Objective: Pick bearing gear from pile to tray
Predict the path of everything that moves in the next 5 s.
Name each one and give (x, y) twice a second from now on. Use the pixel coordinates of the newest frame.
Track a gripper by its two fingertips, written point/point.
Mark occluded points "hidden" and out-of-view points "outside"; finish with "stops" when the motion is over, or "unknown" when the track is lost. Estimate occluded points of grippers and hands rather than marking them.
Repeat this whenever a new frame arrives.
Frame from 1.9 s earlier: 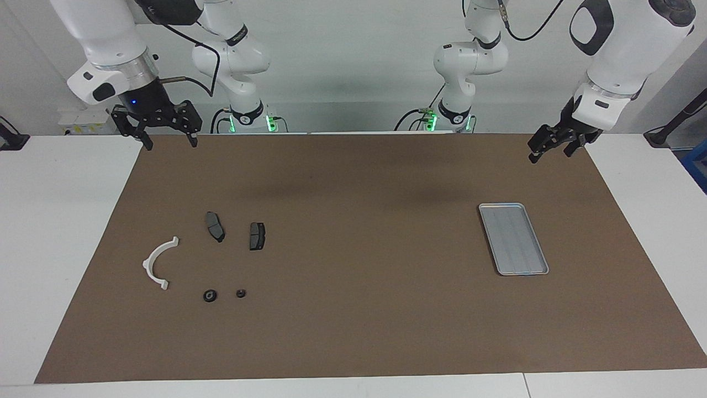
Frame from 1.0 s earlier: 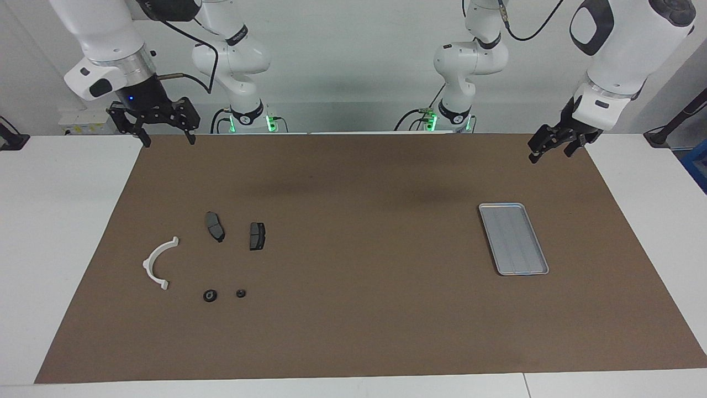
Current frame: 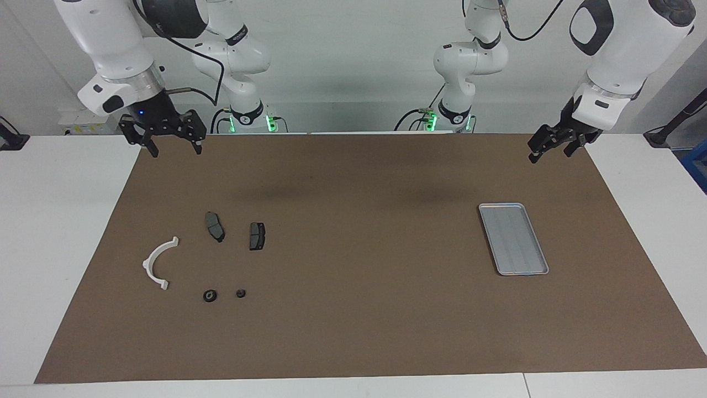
small black bearing gear: (241, 293) (241, 293) (241, 293) (241, 293) (241, 293) (241, 293) (241, 293) (241, 293) (241, 293) (239, 289) (241, 232)
robot's right gripper: (158, 154)/(198, 151) (182, 195)/(220, 191) (206, 233)/(241, 232) (213, 265)/(246, 267) (221, 282)/(254, 286) (223, 287)/(253, 292) (227, 288)/(252, 293) (232, 291)/(248, 295) (235, 295)/(243, 297) (233, 292)/(240, 294) (220, 239)/(229, 241)

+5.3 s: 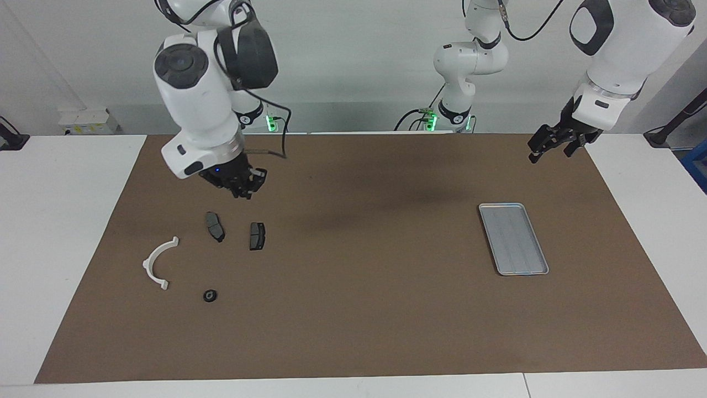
small black bearing gear: (243, 196) (328, 169) (371, 195) (387, 221) (385, 230) (383, 229) (383, 229) (383, 229) hidden hidden hidden
robot's left gripper: (535, 160)/(568, 154) (535, 160)/(568, 154) (535, 160)/(568, 154) (535, 160)/(568, 154) (535, 160)/(568, 154) (535, 160)/(568, 154) (535, 160)/(568, 154) (522, 168)/(554, 160) (428, 213)/(456, 203) (382, 249)/(409, 237) (375, 243)/(399, 233)
robot's right gripper: (239, 194)/(248, 196) (323, 166)/(332, 169) (374, 194)/(381, 197) (382, 222)/(388, 226) (380, 230)/(387, 233) (371, 225)/(388, 234) (333, 218)/(363, 231) (221, 230)/(259, 233) (178, 266)/(216, 265) (195, 290)/(229, 289) (195, 295)/(228, 294)

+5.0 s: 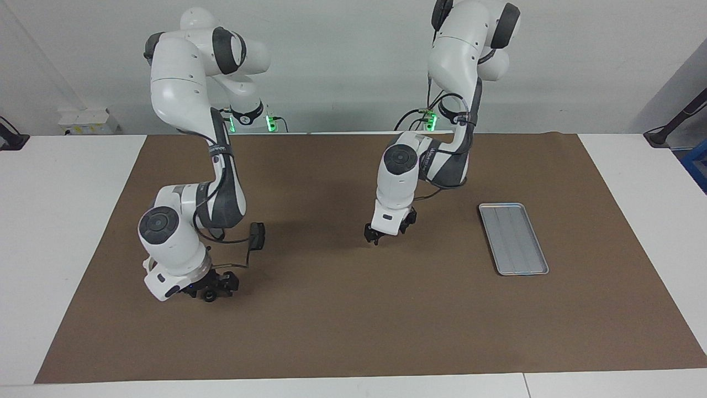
small black bearing gear: hidden (383, 229) (383, 229) (386, 231) (417, 232) (485, 219) (508, 217) stops
larger black bearing gear: (210, 295) (210, 295) (210, 295) (210, 295) (210, 295) (210, 276) (234, 217) (343, 177) (389, 196) (392, 220) (391, 224)
robot's left gripper: (376, 244)/(400, 233) (374, 240)/(397, 230) (375, 238)/(393, 230) (381, 235)/(388, 232) (422, 240)/(428, 238) (489, 222)/(496, 221) (508, 221)/(515, 221) (505, 222)/(512, 222) (499, 222)/(515, 221) (502, 218)/(531, 217) (503, 219)/(533, 219)
robot's right gripper: (195, 295)/(229, 294) (190, 298)/(223, 298) (194, 299)/(224, 299) (199, 300)/(220, 299) (203, 300)/(216, 300) (199, 280)/(212, 280) (220, 213)/(234, 213) (336, 170)/(349, 174) (379, 193)/(390, 198) (383, 222)/(392, 226) (383, 226)/(393, 230)

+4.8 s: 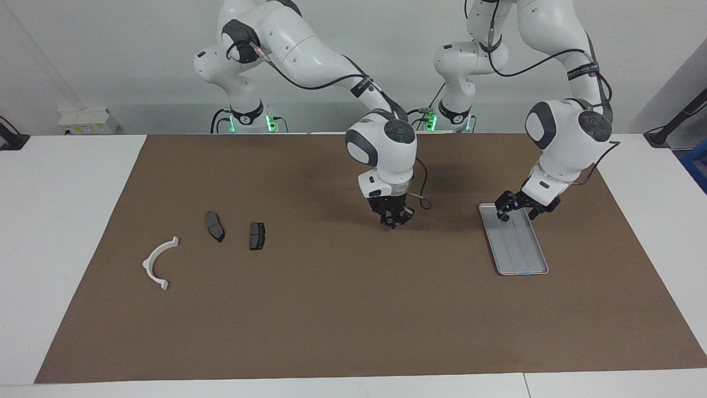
larger black bearing gear: (392, 223) (389, 224) (387, 224) (387, 224) (387, 224) (387, 224) (387, 224) (386, 225) (398, 227) (454, 230) (510, 234)
robot's left gripper: (501, 218)/(531, 218) (501, 219)/(531, 219) (466, 228)/(495, 223) (412, 230)/(440, 222) (375, 231)/(399, 222) (380, 232)/(397, 225) (380, 231)/(396, 225) (379, 231)/(394, 225) (383, 230)/(392, 227) (450, 233)/(460, 230) (522, 234)/(533, 233)
robot's right gripper: (384, 224)/(393, 228) (382, 227)/(391, 231) (361, 228)/(386, 241) (319, 242)/(349, 252) (266, 250)/(300, 255) (204, 220)/(243, 218) (165, 155)/(206, 154) (157, 143)/(198, 142) stops

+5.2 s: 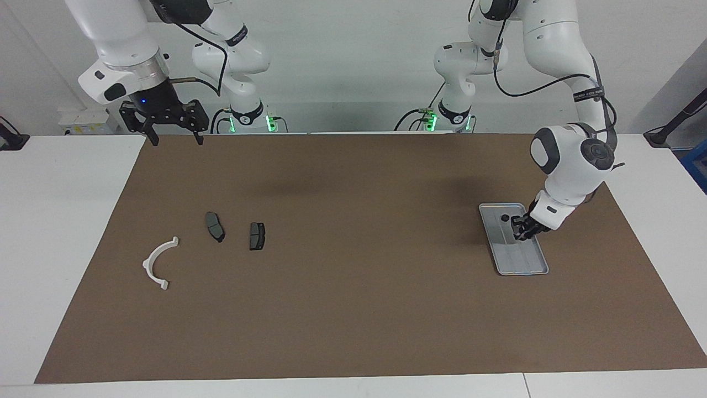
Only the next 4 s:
robot's left gripper: (519, 238)/(530, 237) (512, 247)/(522, 246) (509, 248)/(519, 247) (504, 246)/(531, 243) (524, 204)/(554, 202) (522, 163)/(553, 161) (519, 147)/(551, 146) (532, 140)/(566, 139) (536, 139)/(572, 138)

